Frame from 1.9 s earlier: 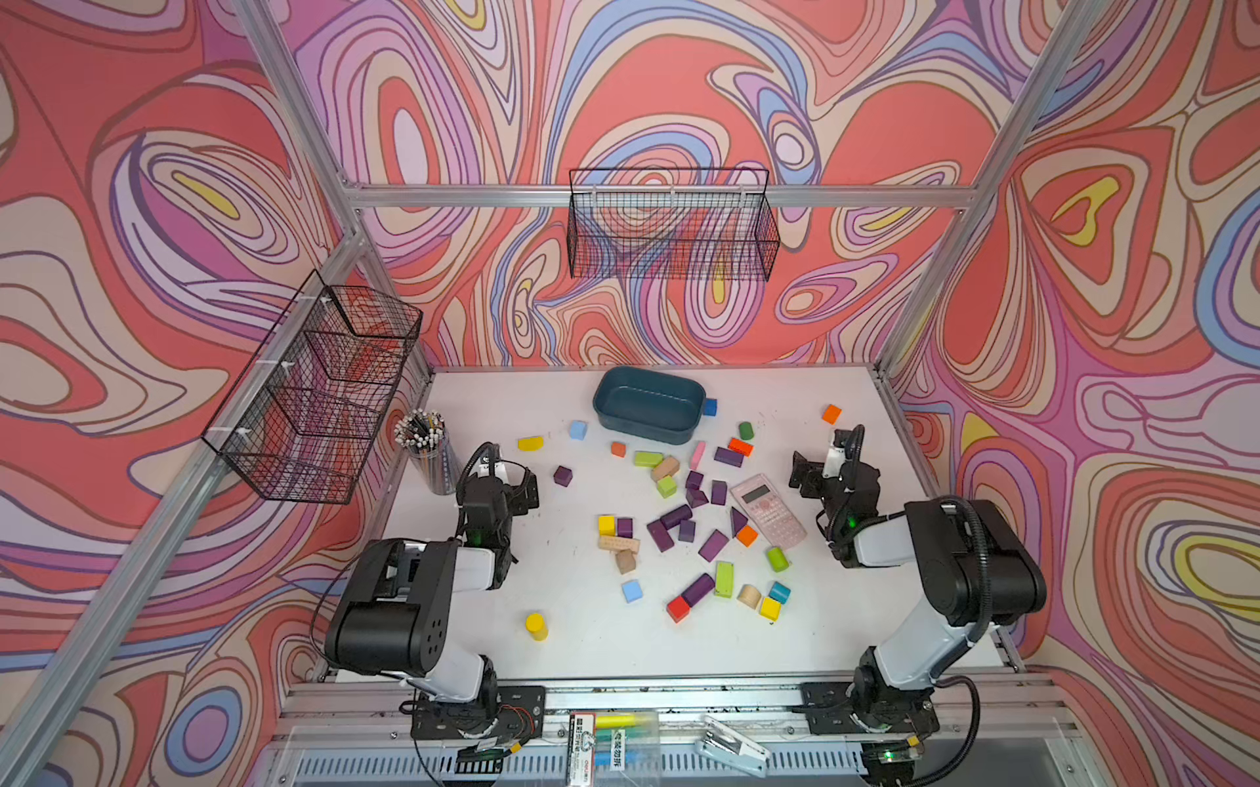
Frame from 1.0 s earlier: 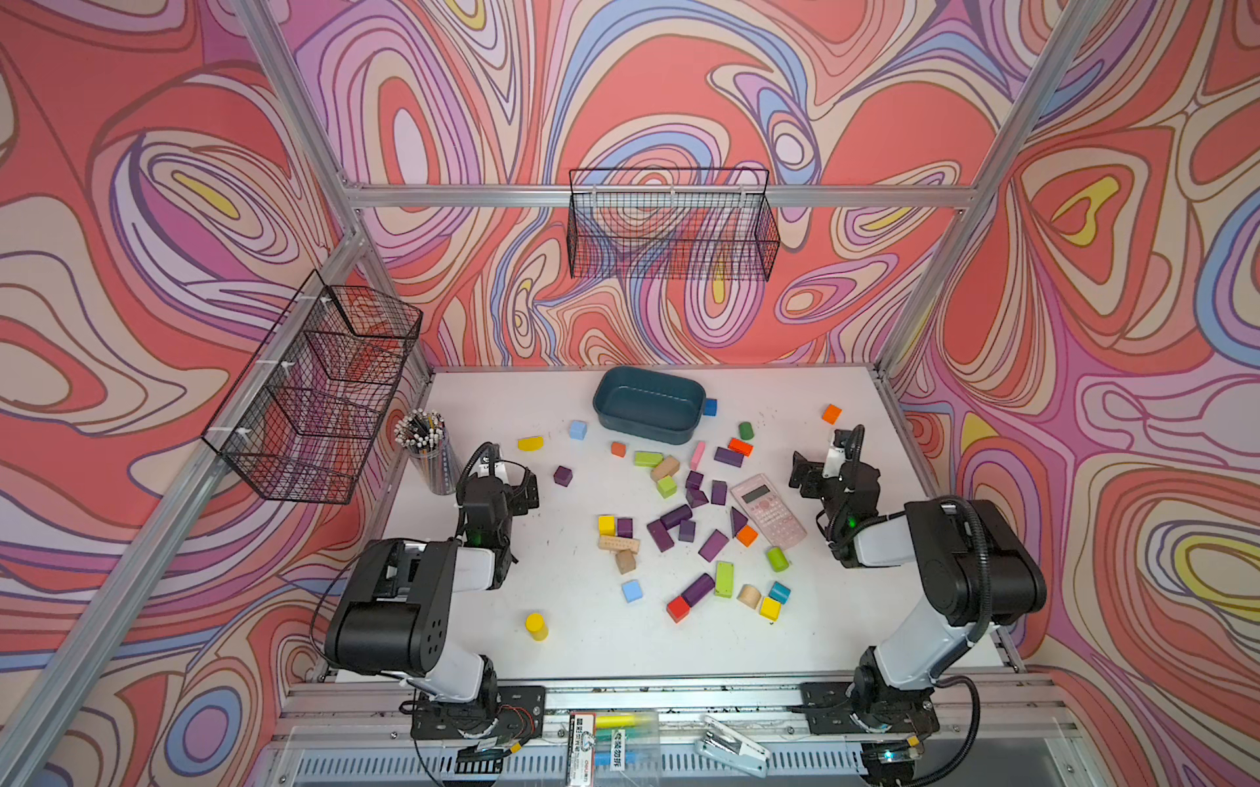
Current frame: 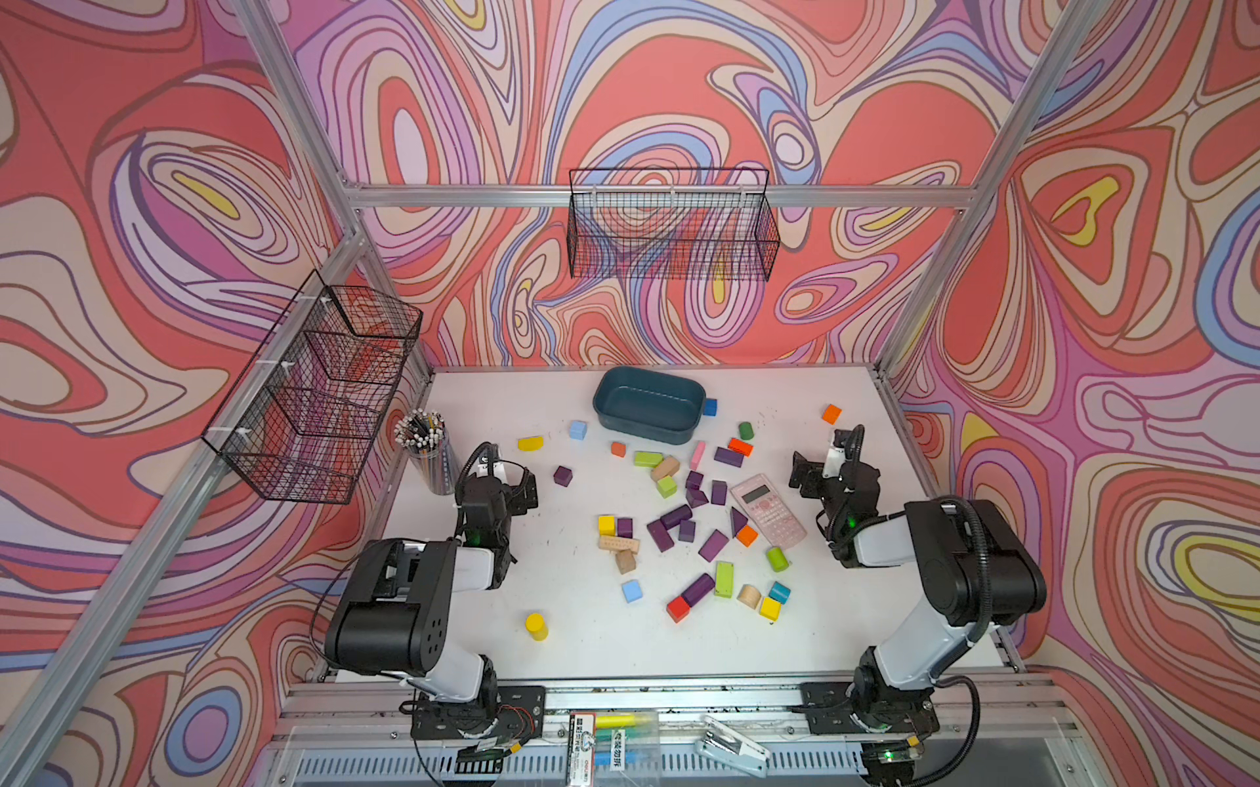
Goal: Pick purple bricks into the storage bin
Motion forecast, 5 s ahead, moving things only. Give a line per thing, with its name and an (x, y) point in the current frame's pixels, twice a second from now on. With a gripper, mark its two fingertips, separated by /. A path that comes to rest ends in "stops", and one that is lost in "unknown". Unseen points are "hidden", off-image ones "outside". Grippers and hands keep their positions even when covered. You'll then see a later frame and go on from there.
robot's left gripper: (478, 475)/(526, 470) (478, 475)/(526, 471) (477, 474)/(525, 470) (473, 453)/(522, 449) (488, 439)/(536, 435) (511, 448)/(559, 444) (525, 467)/(570, 465) (541, 464)/(582, 468) (551, 468)/(585, 478) stops
robot's right gripper: (795, 454)/(838, 458) (795, 455)/(838, 458) (797, 456)/(840, 460) (803, 449)/(848, 454) (807, 429)/(852, 435) (804, 406)/(846, 414) (790, 403)/(827, 414) (757, 417)/(787, 423) (736, 420)/(766, 424) (730, 416)/(760, 418) (726, 418)/(756, 420)

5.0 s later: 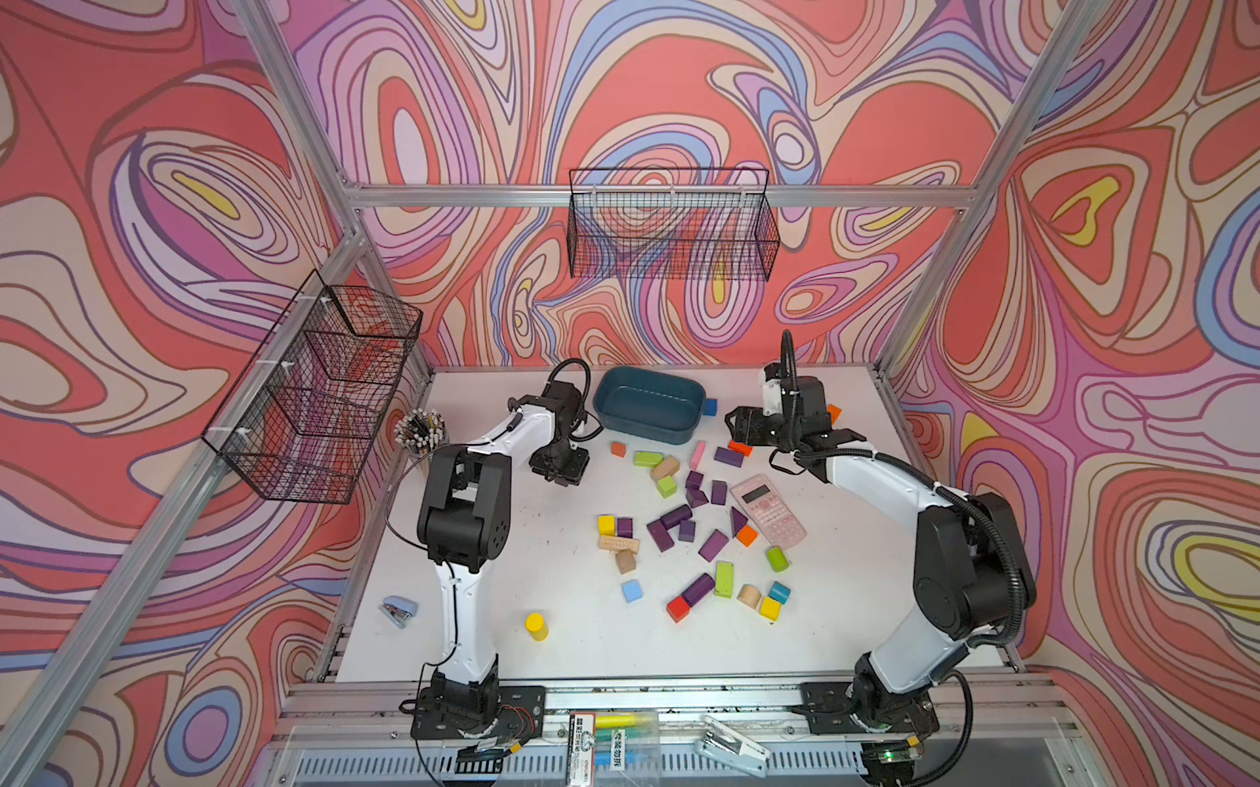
purple cube: (563, 476) (563, 476) (561, 470) (570, 456) (584, 437) (602, 416) (609, 407) (615, 404) (620, 408) (618, 415) (606, 426)
robot's left gripper: (556, 475)/(579, 482) (561, 479)/(573, 482) (561, 470)/(574, 473) (574, 453)/(586, 454) (592, 434)/(603, 430) (603, 415)/(614, 410) (609, 406)/(619, 400) (611, 402)/(621, 396) (609, 407)/(628, 396) (603, 409)/(626, 396) (593, 421)/(617, 409)

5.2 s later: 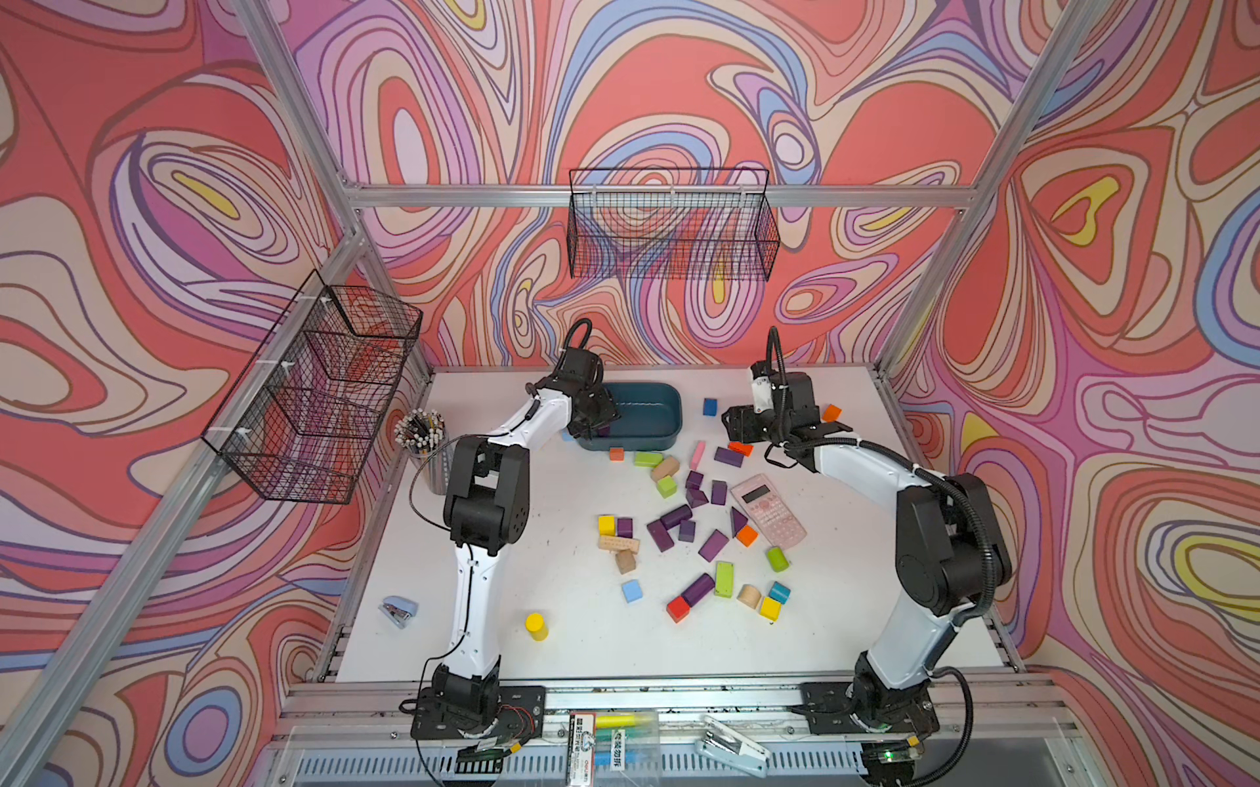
robot's left gripper: (592, 425)/(617, 413) (593, 427)/(622, 413) (604, 426)/(637, 416) (603, 438)/(640, 434) (588, 439)/(628, 441) (585, 452)/(627, 456) (574, 464)/(618, 468) (571, 478)/(614, 487) stops
robot's right gripper: (722, 418)/(753, 414) (722, 419)/(753, 416) (723, 426)/(754, 424) (725, 431)/(756, 433) (731, 430)/(762, 437) (733, 427)/(765, 435) (724, 443)/(756, 451) (721, 453)/(752, 461) (716, 442)/(751, 449) (705, 453)/(740, 458) (709, 459)/(744, 465)

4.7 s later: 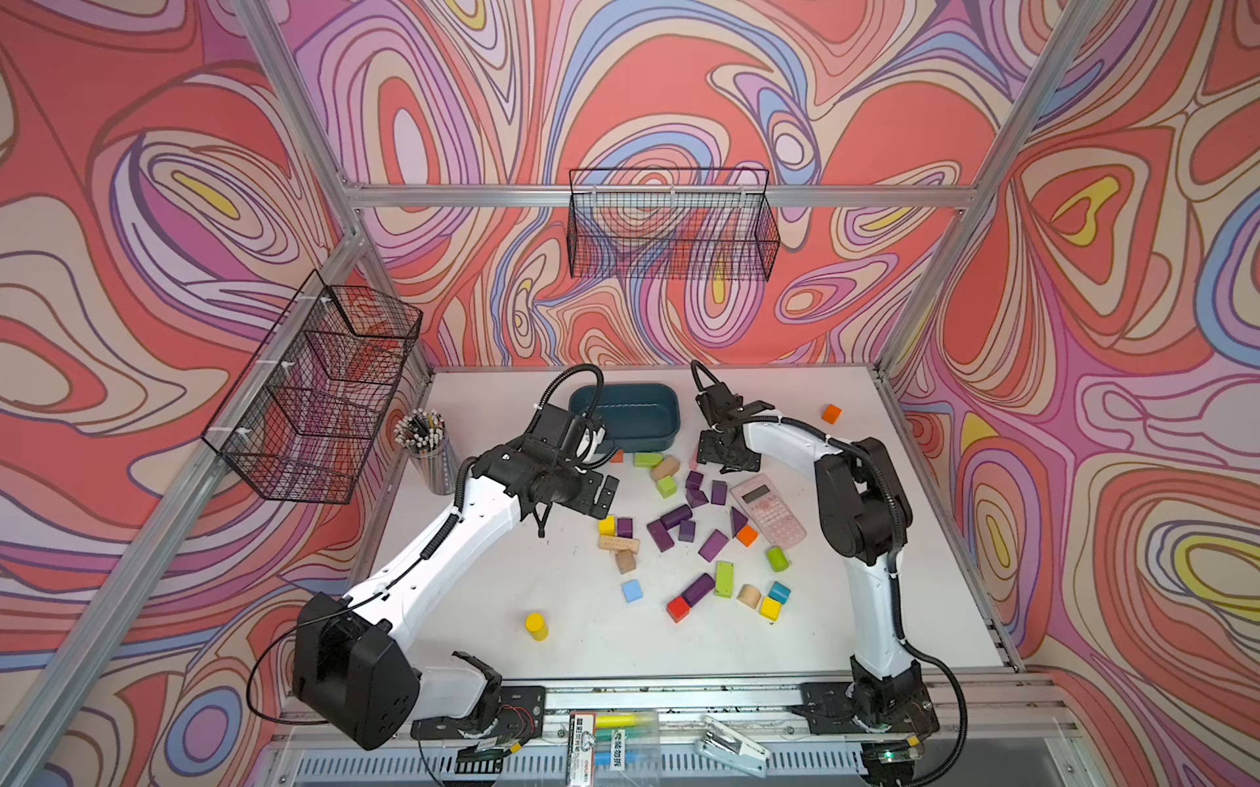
robot's left gripper: (565, 478)/(612, 496) (570, 480)/(616, 496) (573, 472)/(617, 484) (569, 472)/(612, 482) (552, 470)/(596, 474) stops
robot's right gripper: (708, 457)/(743, 463) (709, 456)/(744, 463) (716, 457)/(744, 463) (722, 460)/(747, 463) (727, 437)/(753, 441) (704, 421)/(731, 425) (668, 399)/(694, 402) (644, 412)/(670, 412) (635, 418)/(658, 416) (628, 415)/(651, 414) (624, 412)/(648, 411)

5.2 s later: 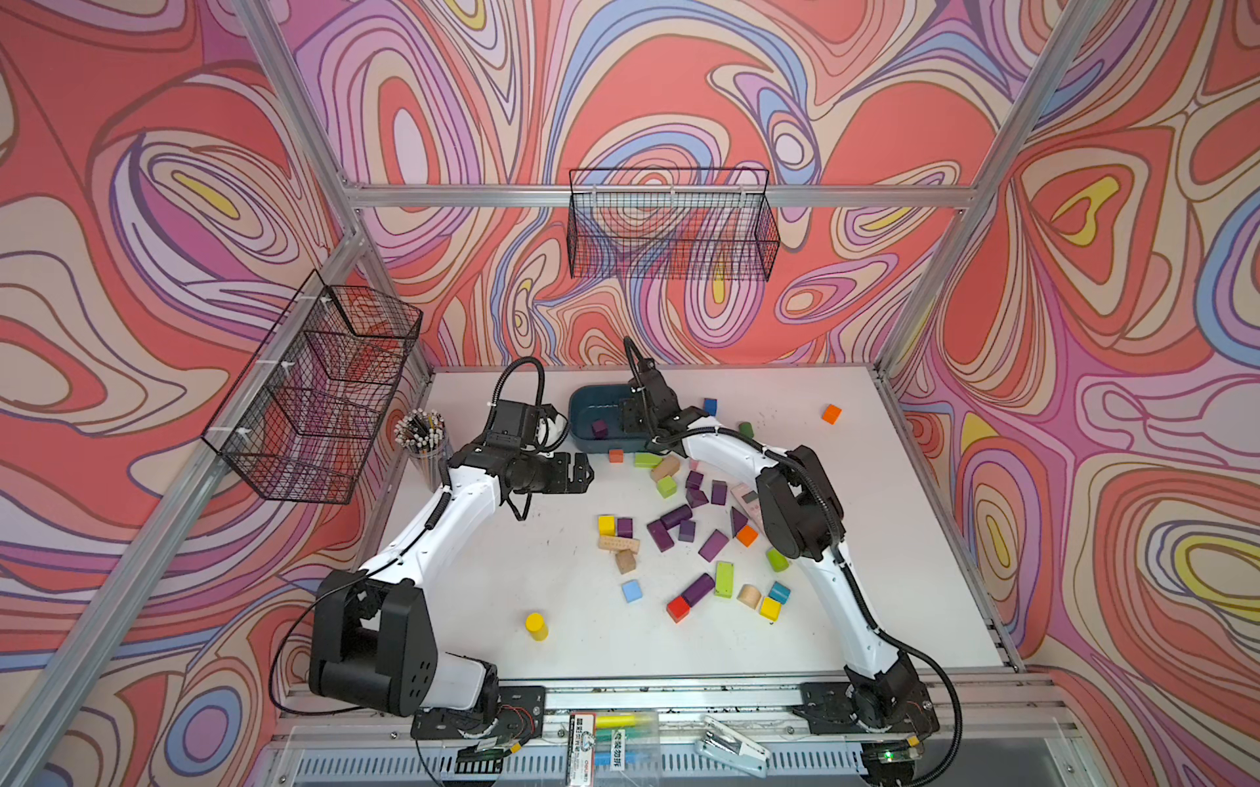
robot's right gripper: (620, 408)/(648, 407) (617, 401)/(649, 399) (633, 389)/(666, 389) (661, 410)/(695, 411) (683, 450)/(714, 456) (686, 466)/(713, 474) (684, 473)/(706, 480) (683, 474)/(700, 480) (688, 476)/(699, 480) (690, 473)/(701, 477) (693, 468)/(704, 471)

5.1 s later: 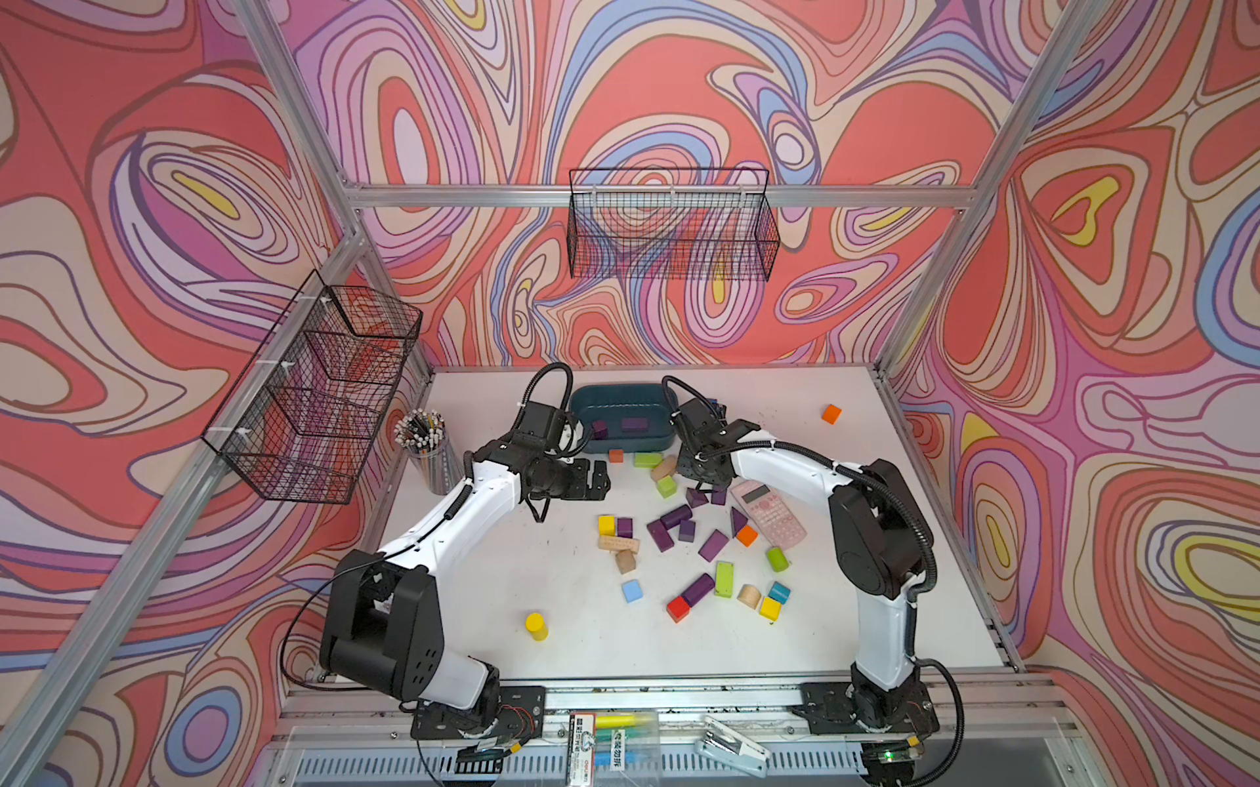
robot's right gripper: (693, 466)/(705, 469) (696, 461)/(707, 464) (687, 444)/(699, 447) (670, 424)/(682, 427) (654, 416)/(666, 419) (641, 416)/(652, 418) (641, 406)/(652, 407) (644, 403)/(654, 403) (639, 411)/(649, 410) (633, 411)/(647, 410) (630, 400)/(652, 400)

